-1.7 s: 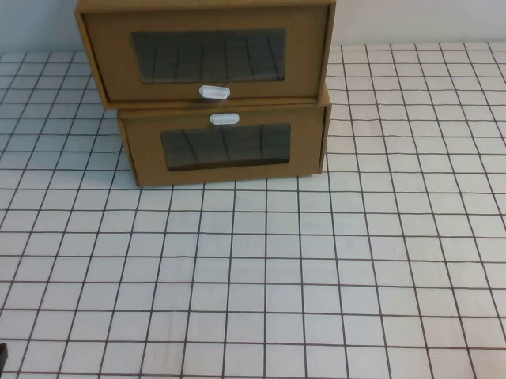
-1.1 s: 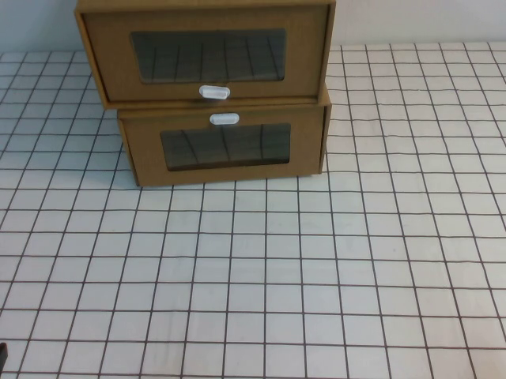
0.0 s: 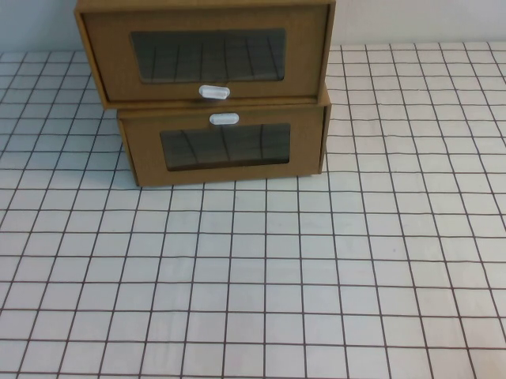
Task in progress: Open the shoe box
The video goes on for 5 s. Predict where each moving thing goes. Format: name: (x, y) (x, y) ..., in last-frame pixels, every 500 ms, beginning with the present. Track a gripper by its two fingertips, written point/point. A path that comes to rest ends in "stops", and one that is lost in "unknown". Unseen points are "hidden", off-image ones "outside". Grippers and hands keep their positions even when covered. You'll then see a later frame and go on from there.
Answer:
right gripper: outside outside outside outside outside outside outside (463, 208)/(465, 226) (381, 176)/(378, 198) (277, 137)/(270, 164) (218, 108)/(208, 138)

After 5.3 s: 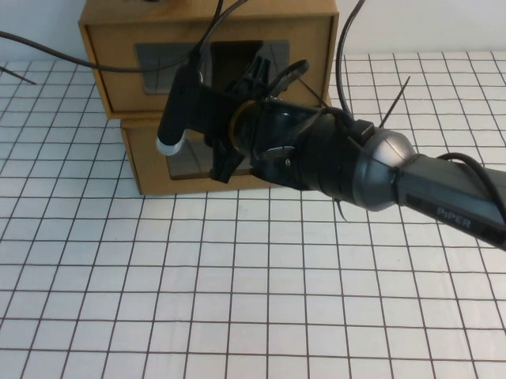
brown cardboard shoe box drawer: (211, 65) (211, 65) (209, 64) (208, 64) (212, 73) (211, 93) (210, 112) stops
left gripper: (147, 1)/(156, 1) (144, 1)/(155, 1) (142, 1)/(154, 1) (141, 2)/(154, 3) outside outside outside outside (48, 61)/(50, 80) (18, 217)/(24, 228) (2, 303)/(12, 309)
right gripper: (222, 99)/(212, 128) (221, 97)/(213, 122) (218, 96)/(215, 116) (218, 98)/(217, 111) (224, 119)/(223, 131) (233, 172)/(230, 183) (249, 220)/(246, 230) (384, 201)/(387, 217) (482, 186)/(490, 207) outside outside

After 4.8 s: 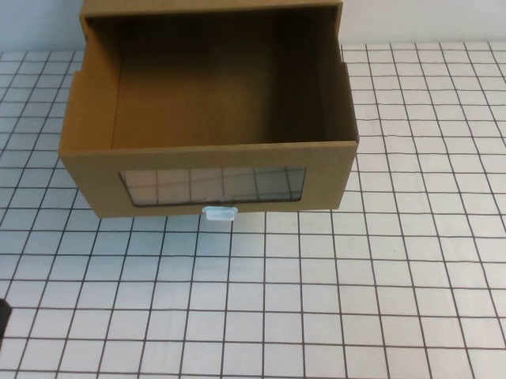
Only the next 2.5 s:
left gripper: (2, 300)/(10, 307) (2, 305)/(14, 312) (2, 310)/(17, 316) stops

